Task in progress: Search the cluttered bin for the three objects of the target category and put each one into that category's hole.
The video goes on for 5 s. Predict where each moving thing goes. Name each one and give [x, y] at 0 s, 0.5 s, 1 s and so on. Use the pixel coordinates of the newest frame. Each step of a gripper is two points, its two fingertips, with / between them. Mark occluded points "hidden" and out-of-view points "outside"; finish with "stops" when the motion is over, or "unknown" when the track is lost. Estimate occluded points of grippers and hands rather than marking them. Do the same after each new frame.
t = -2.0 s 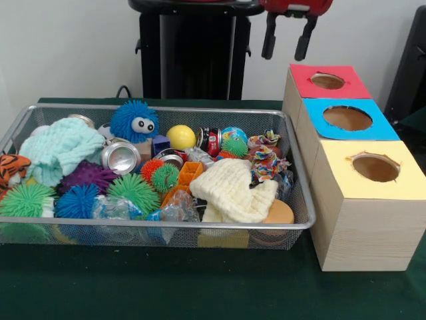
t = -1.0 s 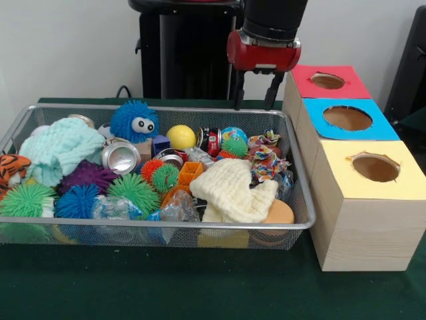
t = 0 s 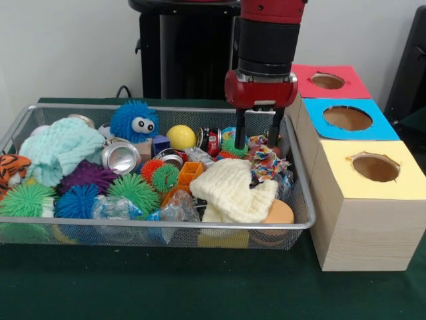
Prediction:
crumpled multicolored paper: [268, 164] [268, 164] [268, 164] [268, 164] [268, 165] [269, 164] [272, 162] [272, 160] [276, 150] [285, 133] [298, 122]
gripper: [264, 147]/[242, 148] [263, 156]/[241, 159] [267, 161]/[245, 165] [273, 162]/[251, 166] [275, 166]/[254, 171] [277, 168]/[256, 173] [267, 171]/[267, 171] [267, 171]/[267, 171] [271, 154]/[271, 154] [279, 135]/[279, 135] [293, 128]/[292, 128]

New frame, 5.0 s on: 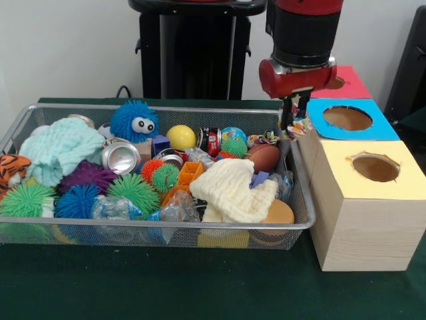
crumpled multicolored paper: [296, 123] [315, 113] [333, 113] [363, 143] [369, 158] [372, 162] [372, 163] [372, 163] [375, 164] [376, 164] [378, 160]
gripper: [289, 130]/[289, 130] [309, 119]/[308, 119] [330, 120]/[330, 120] [359, 148]/[358, 148] [368, 164]/[368, 164] [369, 170]/[369, 170] [370, 172]/[369, 172] [370, 172]/[370, 172] [380, 168]/[362, 175] [380, 168]/[361, 175] [382, 165]/[363, 172]

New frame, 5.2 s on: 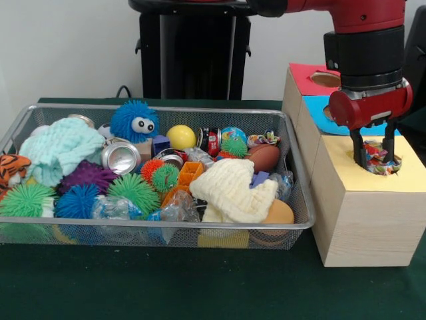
crumpled multicolored paper: [379, 157] [381, 149] [381, 147] [381, 147] [381, 150] [377, 161] [377, 161] [377, 161] [377, 161] [376, 163] [369, 168]
gripper: [383, 162]/[363, 169] [384, 154]/[365, 161] [384, 153]/[365, 159] [384, 153]/[365, 159] [383, 153]/[367, 158] [382, 153]/[382, 153] [385, 151]/[385, 151] [391, 148]/[391, 148] [389, 151]/[389, 151] [373, 152]/[373, 152] [365, 171]/[365, 171]

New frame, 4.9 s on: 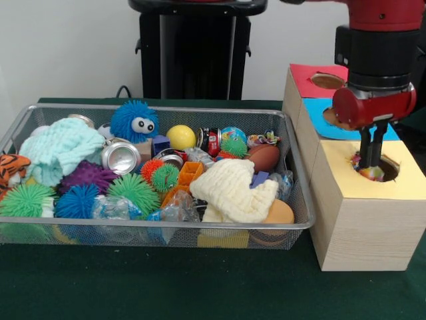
gripper: [366, 167]/[366, 167] [361, 195]/[361, 195] [363, 197]/[363, 197] [367, 188]/[367, 188] [367, 152]/[367, 152] [354, 110]/[354, 110] [287, 110]/[287, 110] [237, 109]/[237, 109] [250, 106]/[250, 106] [274, 107]/[274, 107] [272, 110]/[266, 112]

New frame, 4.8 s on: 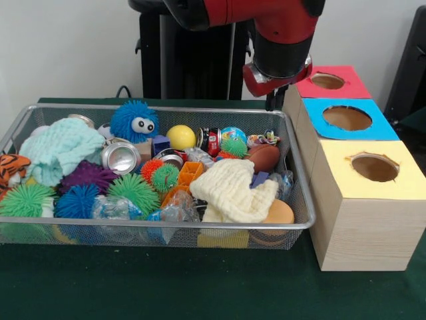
gripper: [272, 110]/[272, 110] [275, 108]/[256, 116] [274, 116]/[256, 124] [280, 137]/[263, 146] [277, 139]/[261, 148] [272, 130]/[257, 140] [273, 134]/[258, 144] [266, 145]/[251, 154] [263, 148]/[253, 155] [258, 152]/[257, 152] [257, 151]/[256, 152]

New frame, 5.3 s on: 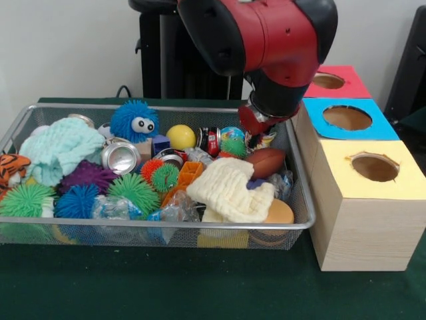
crumpled multicolored paper: [260, 140] [262, 125] [282, 115] [301, 112] [321, 119] [351, 136] [365, 147] [369, 152] [372, 155] [377, 166] [377, 167]
gripper: [256, 148]/[255, 148] [258, 130]/[257, 130] [282, 118]/[281, 119] [299, 118]/[298, 118] [312, 129]/[310, 129] [355, 145]/[354, 146] [364, 155]/[363, 156] [368, 160]/[367, 160] [369, 160]/[368, 160] [384, 157]/[363, 168] [385, 157]/[364, 168]

